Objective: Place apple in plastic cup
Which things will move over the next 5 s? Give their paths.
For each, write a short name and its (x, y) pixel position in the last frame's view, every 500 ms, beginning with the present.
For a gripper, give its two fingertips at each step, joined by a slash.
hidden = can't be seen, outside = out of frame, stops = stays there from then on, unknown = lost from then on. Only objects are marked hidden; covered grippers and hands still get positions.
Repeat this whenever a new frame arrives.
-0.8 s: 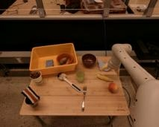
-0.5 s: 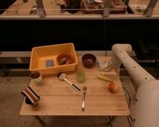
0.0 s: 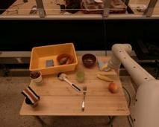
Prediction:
red apple: (113, 88) (113, 88) (113, 88) (113, 88) (113, 88) (113, 88) (113, 88) (113, 88) (113, 88) (112, 88) (111, 84)
robot's right gripper: (116, 75)/(101, 71) (116, 75)/(101, 71) (116, 75)/(101, 71) (116, 75)/(101, 71) (118, 77)/(103, 72) (121, 84)/(105, 79) (120, 84)/(105, 80) (120, 86)/(104, 82) (118, 89)/(104, 85) (113, 88)/(108, 86) (112, 86)/(108, 85)

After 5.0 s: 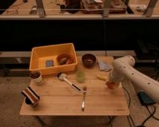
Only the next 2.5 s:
red apple: (111, 84) (98, 76) (85, 67) (80, 65) (81, 67) (81, 69)
robot's right gripper: (112, 86)/(108, 85) (101, 77)/(96, 77) (85, 68)/(80, 67) (80, 63)/(76, 63) (82, 69)/(77, 69) (82, 69)/(77, 69)

